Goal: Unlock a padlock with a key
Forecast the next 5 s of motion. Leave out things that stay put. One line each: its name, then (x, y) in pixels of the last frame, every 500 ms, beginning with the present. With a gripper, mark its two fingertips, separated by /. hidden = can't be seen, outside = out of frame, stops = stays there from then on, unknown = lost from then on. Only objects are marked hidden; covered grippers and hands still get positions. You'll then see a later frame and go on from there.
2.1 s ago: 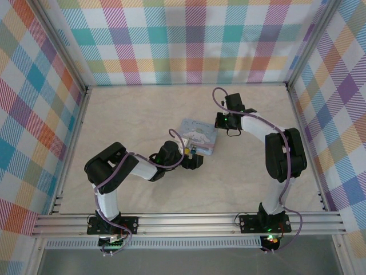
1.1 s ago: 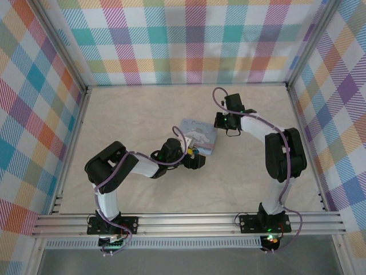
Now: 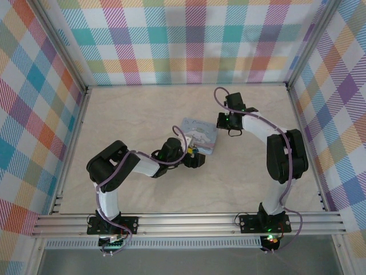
light blue cartoon tin box: (198, 136) (198, 136) (197, 136) (195, 137) (195, 137) (193, 136) (190, 136) stops
small blue padlock: (195, 151) (198, 151) (198, 151) (196, 151) (195, 151) (193, 150) (190, 149) (189, 149) (187, 149) stops
robot's left gripper: (194, 150)/(206, 156) (198, 150)/(208, 156) (198, 150)/(208, 156) (196, 152)/(206, 156) (198, 150)/(208, 154) (196, 151)/(203, 154) (192, 150)/(200, 153) (192, 150)/(199, 152) (189, 152)/(193, 153) (190, 150)/(196, 152) (191, 150)/(195, 150)
robot's right gripper: (222, 123)/(223, 123) (220, 122)/(221, 122) (219, 122)/(220, 122) (217, 122)/(218, 122) (217, 121)/(218, 121) (216, 122)/(216, 122) (211, 122)/(212, 122) stops

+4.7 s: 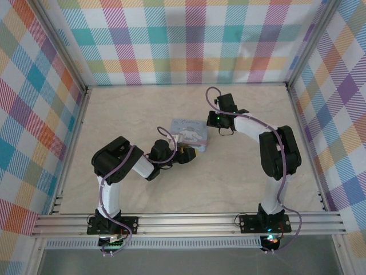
light blue cartoon tin box: (189, 135) (187, 136) (186, 136) (185, 136) (187, 135) (187, 135) (185, 135) (183, 135) stops
small blue padlock: (188, 147) (185, 149) (184, 149) (184, 149) (186, 147) (186, 147) (185, 148) (184, 148) (184, 147) (181, 148) (181, 148)
robot's left gripper: (192, 149)/(198, 150) (188, 150)/(192, 151) (185, 150)/(188, 151) (184, 150)/(187, 151) (189, 149)/(194, 149) (188, 149)/(190, 150) (187, 150)/(188, 150) (186, 150)/(190, 150) (190, 149)/(195, 149) (183, 150)/(187, 150) (180, 150)/(182, 150)
robot's right gripper: (210, 120)/(210, 120) (208, 122)/(208, 122) (207, 122)/(207, 122) (207, 122)/(207, 122) (208, 120)/(208, 120) (208, 120)/(208, 120) (207, 121)/(207, 121) (203, 119)/(203, 119) (203, 118)/(203, 118) (201, 120)/(201, 120) (202, 124)/(202, 124)

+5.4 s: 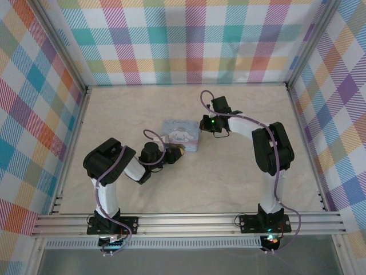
light blue cartoon tin box: (180, 135) (181, 130) (184, 131) (185, 133) (186, 131) stops
small blue padlock: (180, 148) (181, 142) (184, 143) (184, 145) (187, 139) (189, 137) stops
small silver keys: (201, 130) (201, 124) (210, 130) (216, 133) (211, 138) (211, 134) (212, 137) (207, 140) (200, 143) (195, 145) (194, 145)
robot's left gripper: (181, 150)/(182, 149) (183, 145)/(184, 145) (185, 145)/(185, 145) (184, 145)/(184, 144) (187, 139)/(188, 139) (188, 137)/(189, 136) stops
robot's right gripper: (202, 126)/(202, 126) (202, 120)/(202, 120) (212, 126)/(212, 126) (218, 131)/(218, 131) (214, 136)/(214, 136) (215, 131)/(215, 131) (217, 133)/(217, 133) (204, 144)/(204, 144) (200, 144)/(200, 144) (196, 140)/(196, 141) (195, 140)/(195, 141)

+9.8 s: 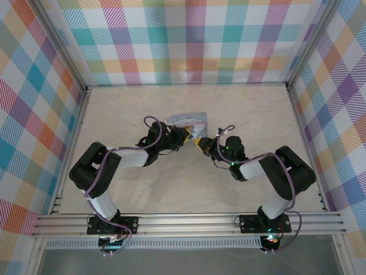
light blue cartoon tin box: (189, 126) (189, 125) (189, 125) (187, 125) (185, 125) (184, 124) (182, 124) (181, 123) (185, 124) (189, 127) (194, 131)
small blue padlock: (192, 134) (192, 134) (191, 133) (189, 132) (188, 130) (187, 130) (185, 129) (184, 128) (188, 130) (191, 133) (195, 139)
small silver keys: (194, 141) (194, 140) (193, 139) (191, 138) (189, 137) (188, 136) (186, 134) (186, 132) (188, 133) (192, 137) (196, 142)
robot's left gripper: (191, 133)/(191, 132) (191, 133)/(192, 132) (190, 132)/(191, 131) (189, 131)/(190, 130) (188, 129)/(188, 128) (187, 129)/(187, 128) (186, 128)/(186, 128) (186, 127)/(186, 126) (189, 128)/(189, 127) (191, 129)/(192, 129) (198, 139)/(199, 138)
robot's right gripper: (197, 139)/(197, 139) (197, 138)/(198, 139) (196, 138)/(196, 138) (195, 136)/(194, 137) (192, 136)/(192, 136) (190, 135)/(190, 135) (189, 133)/(189, 133) (187, 131)/(187, 131) (190, 131)/(190, 131) (192, 132)/(192, 136) (200, 140)/(203, 143)

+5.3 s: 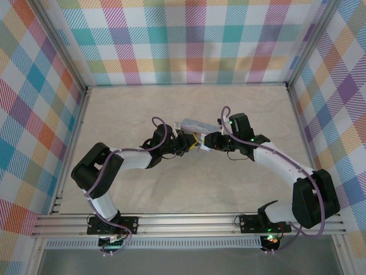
small blue padlock: (198, 143) hidden hidden hidden hidden (192, 150) (194, 151) stops
small silver keys: (200, 146) hidden hidden hidden hidden hidden hidden (194, 156) stops
robot's left gripper: (198, 140)/(199, 139) (198, 140)/(199, 140) (198, 140)/(199, 140) (198, 140)/(199, 140) (197, 141)/(198, 141) (188, 150)/(193, 146) (175, 145)/(181, 140) (171, 132)/(178, 127) (174, 130)/(181, 126) (176, 131)/(183, 127) (177, 131)/(184, 127)
robot's right gripper: (204, 140)/(209, 141) (197, 146)/(205, 144) (194, 148)/(202, 144) (196, 148)/(201, 145) (198, 147)/(198, 146) (196, 159)/(197, 159) (197, 161)/(197, 161) (199, 159)/(199, 159) (200, 159)/(200, 159) (197, 158)/(198, 158) (197, 154)/(198, 154)

